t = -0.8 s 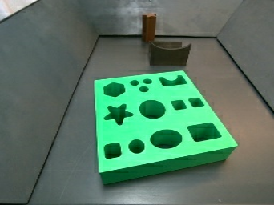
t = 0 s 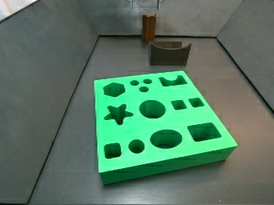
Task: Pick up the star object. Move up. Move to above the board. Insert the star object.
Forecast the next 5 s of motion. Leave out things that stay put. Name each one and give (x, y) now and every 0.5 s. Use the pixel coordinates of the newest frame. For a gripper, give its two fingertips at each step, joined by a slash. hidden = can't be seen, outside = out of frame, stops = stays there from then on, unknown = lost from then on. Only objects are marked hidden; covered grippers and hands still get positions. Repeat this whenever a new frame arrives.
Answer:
brown star-shaped peg: (149, 28) (149, 28) (149, 28) (148, 28) (148, 27) (150, 24) (151, 14) hidden hidden hidden hidden
gripper: (157, 10)/(134, 10) (157, 16)/(135, 17) (159, 20)/(138, 21) (155, 27)/(142, 27) (154, 26)/(144, 27) (154, 24)/(145, 24) (156, 11)/(146, 12) outside outside outside outside

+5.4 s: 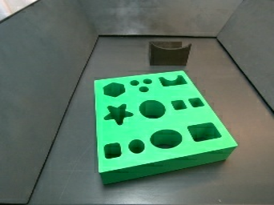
brown star-shaped peg: hidden hidden hidden hidden hidden (120, 14) (119, 45) (118, 75) (119, 88) (117, 94) (112, 97)
gripper: outside outside outside outside outside outside (130, 50)/(108, 45) (128, 73)/(111, 66) (127, 91)/(111, 83) (126, 96)/(112, 87) (120, 97)/(107, 88)

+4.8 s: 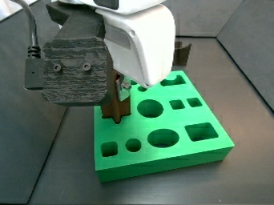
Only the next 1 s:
brown star-shaped peg: (115, 94) (108, 100) (114, 106)
green shape-sorting board: (154, 122) (150, 126) (156, 128)
gripper: (121, 95)/(107, 86) (116, 106)/(104, 95) (124, 113)/(113, 103)

